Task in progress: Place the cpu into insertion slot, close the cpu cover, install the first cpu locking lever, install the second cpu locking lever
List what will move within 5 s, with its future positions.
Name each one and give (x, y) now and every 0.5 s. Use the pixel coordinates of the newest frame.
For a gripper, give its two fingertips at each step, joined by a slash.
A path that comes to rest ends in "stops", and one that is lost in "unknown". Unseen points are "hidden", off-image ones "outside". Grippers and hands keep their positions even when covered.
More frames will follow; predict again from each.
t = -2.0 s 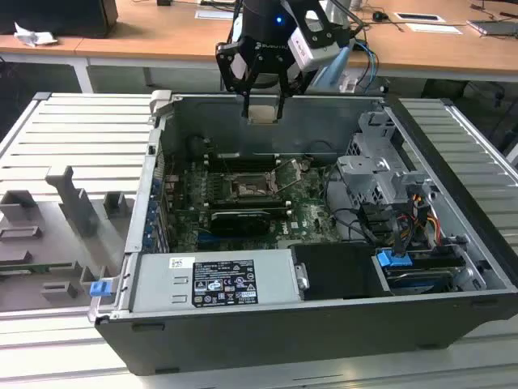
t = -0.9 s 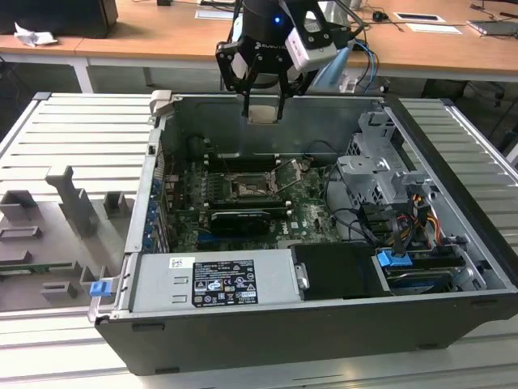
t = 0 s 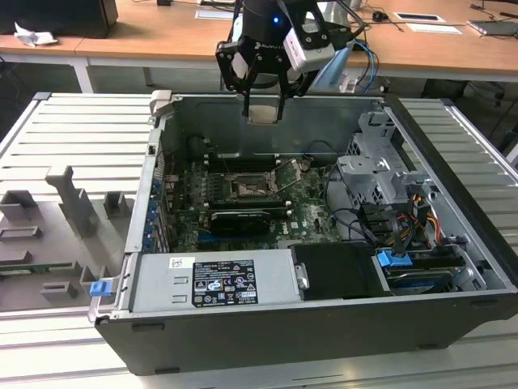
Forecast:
gripper: (276, 120)/(248, 117) (277, 120)/(249, 117) (277, 121)/(249, 117) (277, 122)/(249, 119) (277, 123)/(249, 120) (278, 124)/(250, 120) (278, 126)/(251, 120) (279, 127)/(252, 120) (279, 129)/(254, 120) (280, 131)/(256, 120) (279, 133)/(257, 121)

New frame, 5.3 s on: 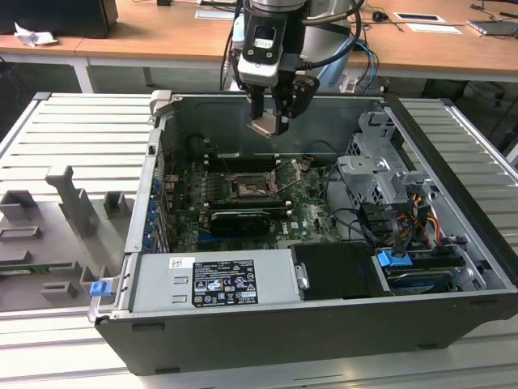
gripper: (279, 135)/(258, 122) (279, 137)/(260, 123) (279, 139)/(261, 125) (279, 140)/(261, 126) (278, 142)/(261, 127) (278, 143)/(261, 128) stops

